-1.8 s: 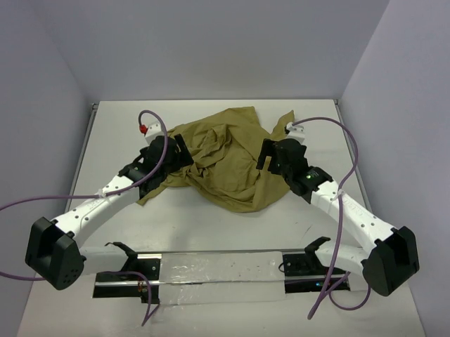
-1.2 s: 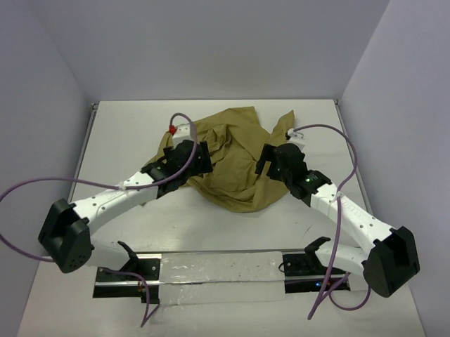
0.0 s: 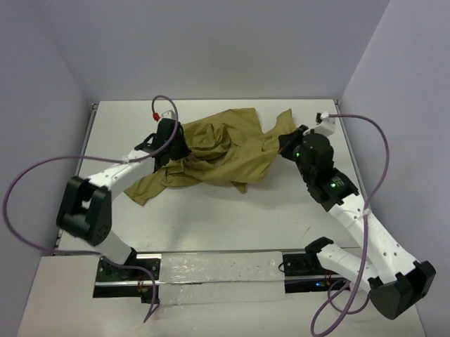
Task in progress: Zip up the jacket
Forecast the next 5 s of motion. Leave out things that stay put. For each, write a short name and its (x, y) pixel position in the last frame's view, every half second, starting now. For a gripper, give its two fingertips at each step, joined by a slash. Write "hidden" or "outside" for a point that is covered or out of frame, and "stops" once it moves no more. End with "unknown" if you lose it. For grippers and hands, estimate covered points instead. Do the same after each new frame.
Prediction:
olive green jacket: (214, 152) (214, 148) (214, 146) (220, 149) (218, 158) (217, 156) (213, 153) (204, 139) (205, 145) (210, 170) (212, 183)
robot's left gripper: (189, 150)/(189, 150) (179, 105)/(179, 105) (183, 110)/(183, 110) (214, 125)/(214, 125) (182, 128)/(201, 123) (165, 173)/(181, 161) (182, 169)/(182, 169) (139, 83)/(139, 83) (139, 52)/(139, 52) (171, 102)/(191, 93) (150, 167)/(168, 155)
robot's right gripper: (281, 137)/(281, 137) (293, 107)/(293, 107) (299, 84)/(299, 84) (279, 84)/(279, 84) (267, 119)/(287, 127) (257, 171)/(276, 177) (258, 165)/(258, 165) (280, 109)/(280, 109) (299, 96)/(299, 96) (277, 120)/(296, 128) (274, 153)/(295, 161)

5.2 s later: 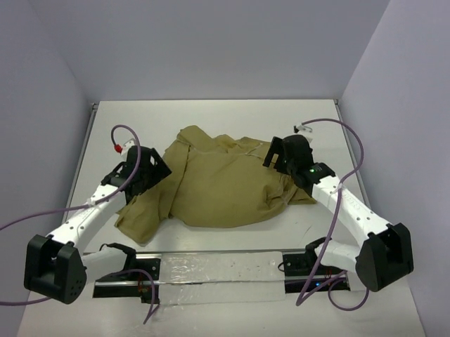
olive green jacket: (212, 183) (219, 170) (229, 149) stops
robot's left gripper: (150, 183)/(168, 170) (175, 165)/(175, 165) (168, 123)/(185, 113) (151, 174)/(162, 161) (155, 169)/(161, 158) (160, 164)/(161, 163) (187, 128)/(187, 128) (225, 158)/(244, 160) (186, 167)/(203, 159) (174, 167)/(188, 155) (176, 169)/(189, 156)
robot's right gripper: (267, 158)/(288, 165) (269, 153)/(269, 153) (267, 122)/(284, 132) (267, 137)/(285, 146) (267, 140)/(285, 149) (269, 141)/(287, 150) (273, 139)/(292, 148) (282, 140)/(303, 150) (247, 157)/(269, 157) (240, 174)/(257, 174) (242, 169)/(254, 170)

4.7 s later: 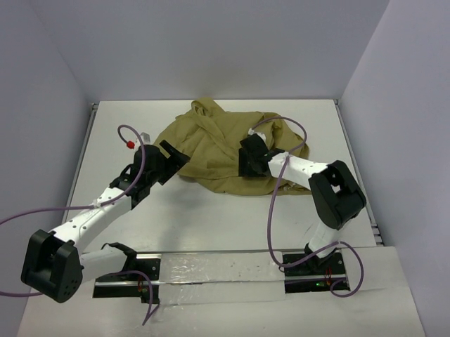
robot's left gripper: (174, 170)/(188, 157) (178, 170)/(191, 157) (182, 170)/(196, 158) (173, 164)/(187, 154) (214, 174)/(228, 171) (221, 174)/(235, 170) (222, 178)/(232, 175) (203, 153)/(203, 153) (175, 125)/(175, 125) (180, 125)/(180, 125) (183, 128)/(183, 128)
robot's right gripper: (242, 173)/(254, 174) (247, 168)/(249, 169) (226, 179)/(226, 179) (213, 185)/(229, 184) (264, 164)/(280, 169) (267, 165)/(283, 171) (268, 164)/(284, 170) (278, 169)/(295, 177) (297, 160)/(309, 172) (309, 145)/(320, 157) (307, 150)/(315, 157)

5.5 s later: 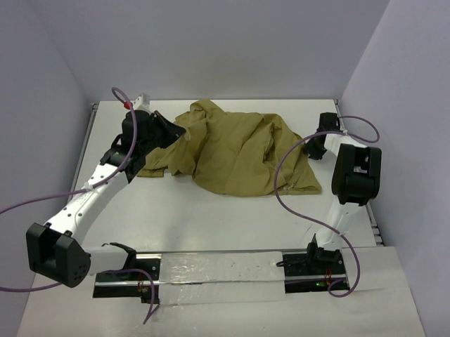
olive green jacket: (229, 150) (229, 150) (224, 150) (214, 151) stops
robot's right gripper: (305, 153)/(309, 157) (307, 156)/(307, 156) (268, 130)/(268, 130) (215, 144)/(226, 143) (244, 163)/(255, 160) (241, 176)/(251, 172) (246, 163)/(246, 163) (259, 153)/(272, 153) (250, 155)/(263, 154) (238, 182)/(249, 177) (225, 171)/(232, 169)

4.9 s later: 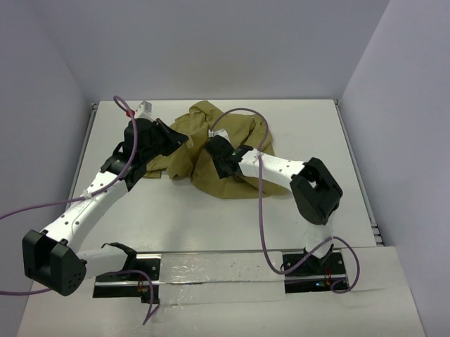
robot's left gripper: (187, 136)/(187, 136) (185, 137)/(185, 137) (185, 137)/(185, 137) (185, 137)/(185, 137) (190, 139)/(190, 139) (193, 139)/(193, 139) (195, 140)/(195, 140) (194, 134)/(194, 134) (196, 135)/(196, 135) stops
robot's right gripper: (224, 172)/(232, 169) (229, 169)/(236, 167) (242, 153)/(242, 153) (232, 151)/(236, 150) (228, 157)/(242, 154) (232, 184)/(247, 179) (247, 171)/(247, 171) (250, 169)/(257, 167) (232, 174)/(241, 171) (228, 197)/(237, 194) (240, 187)/(250, 184)

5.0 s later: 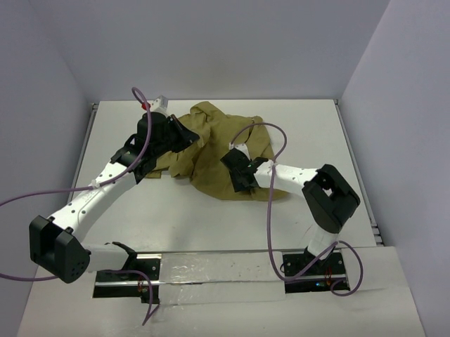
robot's left gripper: (198, 136)/(198, 136) (198, 136)/(198, 136) (201, 138)/(201, 138) (201, 138)/(201, 138) (210, 147)/(210, 147) (211, 147)/(211, 147) (210, 147)/(210, 147) (209, 146)/(209, 146) (221, 173)/(237, 171) (222, 190)/(234, 190) (223, 186)/(234, 185)
robot's right gripper: (240, 187)/(250, 184) (244, 185)/(245, 185) (246, 174)/(246, 174) (223, 186)/(232, 182) (233, 198)/(241, 196) (223, 204)/(232, 202) (226, 203)/(228, 203) (231, 197)/(231, 197) (264, 189)/(264, 189) stops

